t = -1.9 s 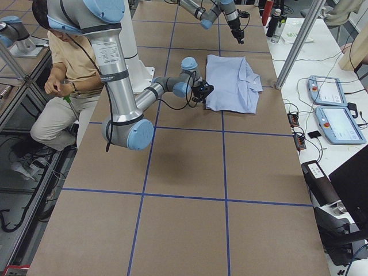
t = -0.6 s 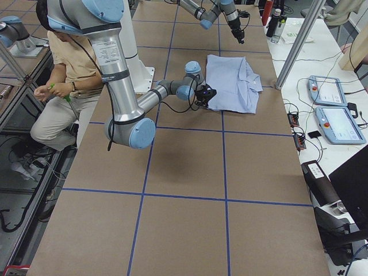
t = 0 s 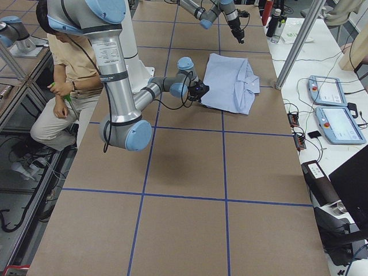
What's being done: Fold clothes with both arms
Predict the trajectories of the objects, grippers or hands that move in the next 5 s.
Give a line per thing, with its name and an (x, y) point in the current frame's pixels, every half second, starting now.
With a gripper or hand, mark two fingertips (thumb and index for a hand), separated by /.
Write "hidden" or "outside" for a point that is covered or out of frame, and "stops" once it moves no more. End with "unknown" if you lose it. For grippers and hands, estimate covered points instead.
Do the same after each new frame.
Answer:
light blue shirt: (229, 84) (208, 90) (191, 94) (184, 95) (184, 95) (184, 95) (184, 95) (184, 95) (187, 94) (192, 92) (197, 90)
hand on the left: (66, 112)/(63, 118) (65, 108)/(62, 114) (61, 105)/(58, 111) (51, 103)/(46, 109) (51, 100)/(46, 106) (51, 97)/(46, 102) (50, 91)/(45, 96) (48, 86)/(44, 89) (44, 83)/(41, 87) (39, 81)/(38, 86) (35, 80)/(36, 85)
robot's left gripper: (241, 43)/(243, 43) (240, 42)/(242, 42) (229, 43)/(231, 44) (212, 45)/(214, 45) (198, 54)/(200, 55) (195, 59)/(197, 60) (195, 61)/(196, 63) (196, 62)/(197, 64) (196, 64)/(197, 65) (197, 63)/(197, 63) (220, 61)/(220, 61)
robot's right gripper: (201, 102)/(201, 102) (175, 100)/(175, 100) (145, 93)/(145, 93) (148, 90)/(141, 94) (186, 83)/(174, 91) (199, 82)/(187, 90) (200, 83)/(188, 90) (200, 81)/(188, 89) stops

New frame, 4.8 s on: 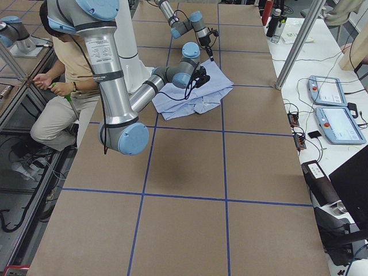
light blue shirt: (194, 91) (202, 87) (208, 84) stops
hand on the left: (36, 80)/(36, 85) (34, 79)/(38, 84) (32, 78)/(39, 84) (35, 79)/(40, 85) (37, 79)/(41, 85) (41, 81)/(42, 86) (45, 82)/(43, 87) (52, 86)/(49, 90) (61, 92)/(59, 96) stops
robot's left gripper: (210, 61)/(210, 61) (238, 61)/(238, 61) (245, 57)/(246, 58) (231, 42)/(232, 42) (222, 35)/(223, 35) stops
robot's right gripper: (200, 80)/(189, 88) (202, 80)/(190, 88) (205, 77)/(194, 86) (195, 73)/(187, 83) (183, 82)/(181, 91) (178, 90)/(179, 97) (180, 96)/(182, 103) (180, 101)/(183, 108) (184, 95)/(187, 102) (190, 90)/(193, 96) (194, 95)/(197, 101)

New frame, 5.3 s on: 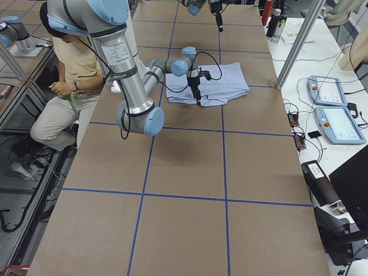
hand on the right: (54, 84)/(52, 89) (55, 83)/(52, 88) (56, 82)/(53, 86) (57, 81)/(54, 86) (57, 81)/(54, 86) (57, 81)/(54, 86) (58, 79)/(54, 84) (59, 77)/(55, 81) (60, 74)/(55, 79) stops
robot's right gripper: (195, 98)/(199, 104) (197, 96)/(200, 102) (202, 88)/(205, 94) (211, 94)/(214, 101) (214, 98)/(218, 105) (204, 86)/(203, 95) (191, 84)/(184, 93) (185, 90)/(174, 97) (178, 94)/(167, 100) (176, 94)/(165, 100) (175, 95)/(165, 101)

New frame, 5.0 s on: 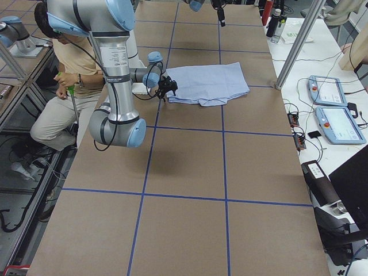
green-handled stick: (73, 100) (75, 99) (75, 98) (74, 98) (74, 100) (73, 101) (72, 102) (72, 102) (73, 104) (75, 113) (75, 113)
hand on the right: (59, 74)/(54, 78) (63, 72)/(58, 77) (63, 72)/(58, 76) (63, 72)/(57, 77) (62, 73)/(56, 78) (60, 74)/(55, 79) (59, 75)/(54, 80) (59, 76)/(53, 81) (60, 79)/(55, 85) (63, 88)/(60, 94) (64, 88)/(61, 95)
robot's left gripper: (223, 27)/(224, 27) (223, 27)/(224, 26) (223, 26)/(224, 26) (214, 26)/(216, 26) (193, 42)/(195, 41) (172, 59)/(175, 58) (167, 64)/(169, 65) (164, 67)/(167, 68) (163, 68)/(166, 68) (164, 69)/(165, 69) (164, 66)/(164, 66)
robot's right gripper: (175, 95)/(165, 101) (173, 97)/(168, 100) (170, 97)/(170, 97) (168, 94)/(168, 94) (163, 94)/(163, 94) (163, 94)/(163, 94) (163, 93)/(163, 93) (163, 92)/(163, 92) (163, 92)/(163, 92) (163, 92)/(163, 92) (164, 88)/(164, 88)

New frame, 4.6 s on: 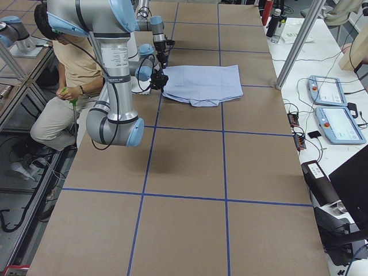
light blue shirt: (202, 85) (205, 85) (208, 84) (211, 84) (216, 82) (220, 82) (224, 82) stops
green-handled stick: (75, 114) (75, 113) (76, 113) (76, 112) (77, 115) (77, 114) (77, 112) (77, 108) (76, 105) (75, 101) (74, 98)
hand on the right: (63, 89)/(60, 95) (64, 88)/(61, 95) (65, 88)/(62, 94) (66, 87)/(63, 94) (68, 90)/(64, 97) (68, 89)/(64, 95) (67, 86)/(64, 93) (67, 83)/(64, 89) (65, 79)/(61, 85) (62, 76)/(57, 81) (60, 72)/(55, 78)
robot's left gripper: (164, 69)/(165, 69) (164, 65)/(164, 65) (173, 57)/(173, 57) (197, 48)/(197, 48) (212, 48)/(212, 48) (226, 52)/(226, 52) (233, 57)/(234, 57) (239, 61)/(239, 61) (240, 57)/(245, 57) (239, 52)/(245, 53) (236, 36)/(237, 40)
robot's right gripper: (163, 92)/(163, 92) (164, 87)/(164, 88) (174, 82)/(174, 82) (196, 78)/(196, 78) (214, 76)/(213, 76) (230, 78)/(230, 78) (235, 84)/(235, 84) (238, 89)/(238, 89) (249, 82)/(243, 87) (251, 82)/(242, 90) (248, 101)/(243, 112)

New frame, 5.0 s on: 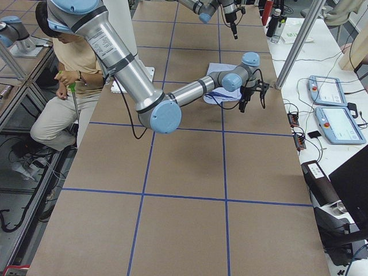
green-handled stick: (74, 98) (73, 98) (72, 99) (71, 99) (71, 100) (70, 102) (70, 103) stops
hand on the left: (66, 94)/(64, 99) outside outside outside outside (82, 41)/(81, 36) stops
hand on the right: (60, 72)/(55, 78) outside outside outside outside outside outside outside (60, 81)/(57, 86) stops
robot's left gripper: (236, 37)/(237, 40) (234, 16)/(231, 21) (228, 0)/(223, 5) outside outside stops
robot's right gripper: (248, 100)/(243, 110) (238, 124)/(237, 137) (228, 149)/(231, 166) (222, 157)/(226, 175) (216, 163)/(220, 181) (209, 164)/(212, 183) (203, 163)/(206, 182) (202, 163)/(205, 182) (202, 163)/(205, 182) (204, 173)/(206, 192) (206, 171)/(207, 191)

